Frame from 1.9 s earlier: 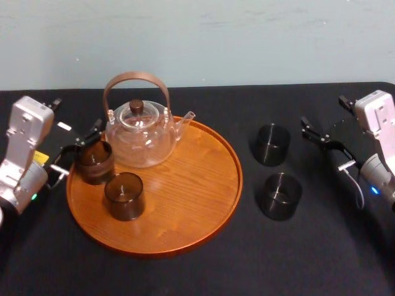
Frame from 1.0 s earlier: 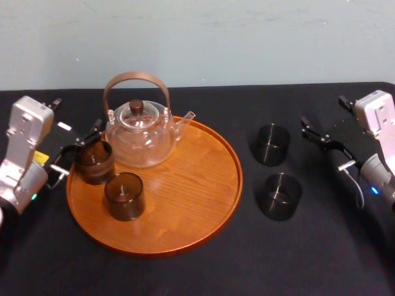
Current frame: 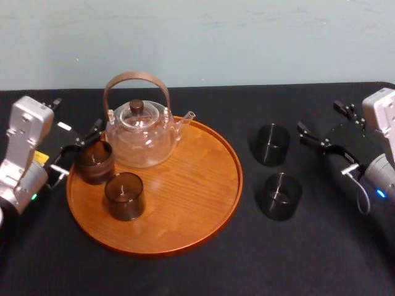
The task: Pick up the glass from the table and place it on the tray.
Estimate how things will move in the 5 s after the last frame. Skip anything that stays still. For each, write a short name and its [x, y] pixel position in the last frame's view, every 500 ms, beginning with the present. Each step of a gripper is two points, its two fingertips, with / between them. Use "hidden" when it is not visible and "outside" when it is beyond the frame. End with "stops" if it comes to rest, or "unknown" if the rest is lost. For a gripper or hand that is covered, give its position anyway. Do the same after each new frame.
smoky brown glass: [281, 197] [281, 197] [281, 197] [281, 197] [281, 197] [281, 197] [281, 197] [281, 197] [282, 195] [281, 189] [278, 178]
robot's right gripper: [301, 122]/[335, 104] [301, 136]/[333, 117] [302, 166]/[331, 142] [298, 192]/[321, 164] [294, 204]/[315, 175] [287, 207]/[307, 179] [277, 206]/[298, 179] [270, 199]/[291, 173] [271, 198]/[291, 174] [272, 197]/[291, 174] [269, 187]/[287, 164]

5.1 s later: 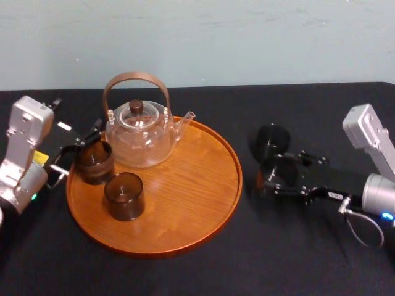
smoky brown glass: [277, 177] [248, 162] [202, 172] [199, 184] [195, 196] [193, 201] stops
robot's right gripper: [268, 183]/[286, 159] [236, 166]/[253, 139] [196, 177]/[210, 147] [182, 196]/[196, 167] [183, 206]/[197, 177] [183, 207]/[198, 178] [183, 208]/[199, 177] [186, 209]/[202, 177] [215, 205]/[231, 172] [266, 171]/[290, 146] [290, 153]/[319, 137]

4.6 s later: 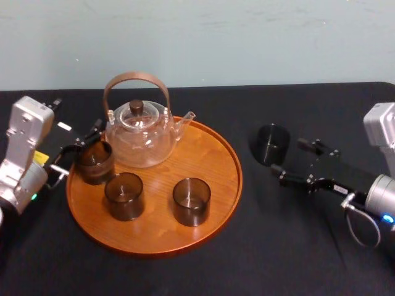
smoky brown glass: [272, 145] [272, 145] [272, 145] [272, 145] [272, 145] [272, 145] [272, 144] [272, 140] [260, 134] [229, 129] [214, 139]
robot's right gripper: [274, 165]/[299, 142] [290, 152]/[319, 137] [278, 155]/[306, 139] [269, 148]/[296, 134] [261, 146]/[289, 131] [257, 144]/[284, 130] [259, 143]/[284, 130] [259, 143]/[284, 130] [252, 129]/[275, 112] [215, 130]/[235, 108] [197, 144]/[216, 122]

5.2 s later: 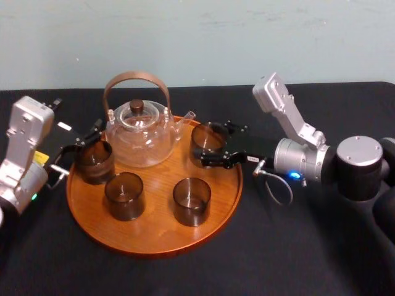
smoky brown glass: [209, 145] [207, 155] [206, 157] stops
robot's right gripper: [195, 149]/[213, 127] [193, 160]/[211, 138] [193, 161]/[211, 140] [193, 162]/[213, 139] [193, 162]/[213, 139] [209, 161]/[229, 137] [244, 153]/[266, 128] [282, 122]/[313, 107] [283, 132]/[316, 120] stops

